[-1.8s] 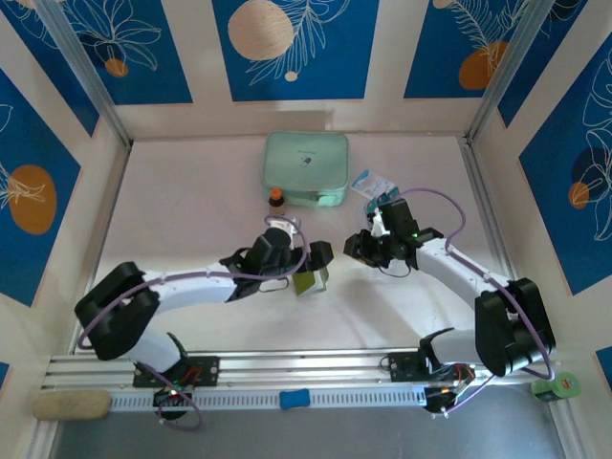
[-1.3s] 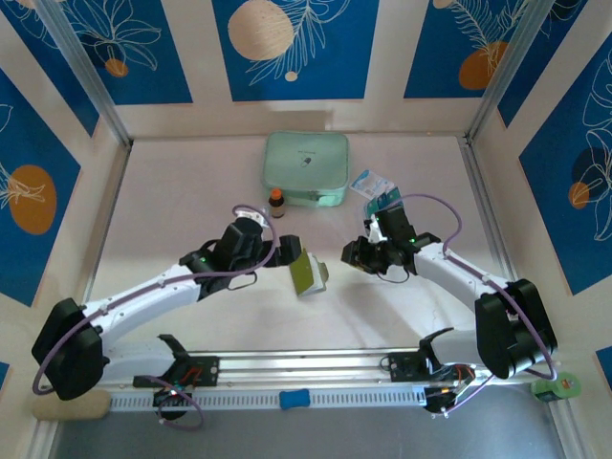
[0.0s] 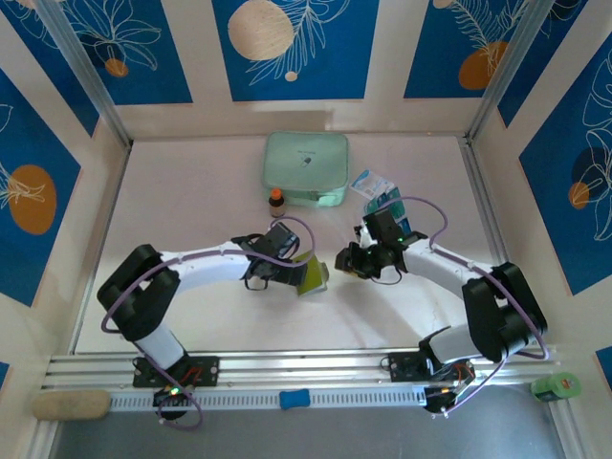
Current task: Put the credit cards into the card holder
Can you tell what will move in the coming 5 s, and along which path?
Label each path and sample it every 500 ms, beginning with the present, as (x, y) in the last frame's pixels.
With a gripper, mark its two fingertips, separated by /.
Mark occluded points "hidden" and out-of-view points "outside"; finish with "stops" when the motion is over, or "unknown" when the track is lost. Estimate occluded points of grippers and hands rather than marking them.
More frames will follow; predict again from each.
robot's right gripper: (338, 267)/(345, 270) (330, 263)/(338, 266) (325, 265)/(334, 265) (328, 264)/(334, 265) (330, 264)/(334, 264) (331, 262)/(334, 263) (330, 262)/(330, 262) (323, 264)/(323, 264) (318, 268)/(318, 268) stops

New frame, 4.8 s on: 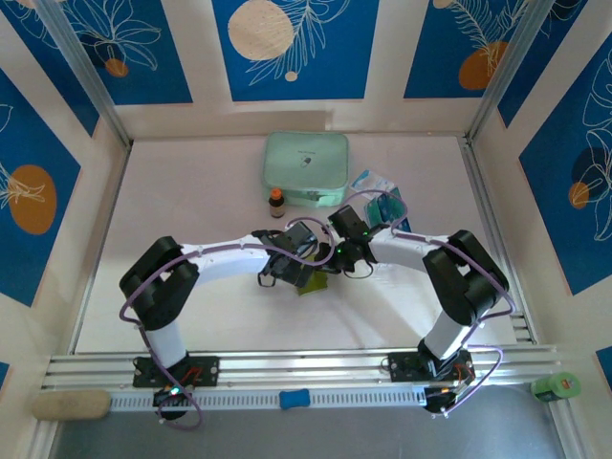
green card holder: (310, 274) (310, 274) (310, 274) (310, 274) (310, 286) stops
clear plastic card stand with cards: (386, 231) (386, 231) (386, 231) (386, 231) (386, 231) (386, 231) (386, 231) (386, 231) (384, 232) (378, 232) (372, 232)
robot's left gripper: (270, 263)/(300, 276) (270, 262)/(300, 276) (269, 263)/(299, 277) (268, 263)/(299, 274) (257, 247)/(290, 252) (242, 227)/(276, 229) (179, 195)/(218, 190) (145, 215)/(182, 207) (148, 228)/(184, 221) (161, 225)/(196, 221) (171, 219)/(205, 217)
robot's right gripper: (318, 269)/(318, 269) (318, 270)/(319, 270) (318, 273)/(319, 273) (317, 272)/(317, 272) (316, 281)/(320, 283) (322, 218)/(350, 231) (436, 167)/(461, 192) (442, 206)/(470, 225) (426, 201)/(457, 215) (407, 206)/(439, 214) (401, 205)/(433, 210)

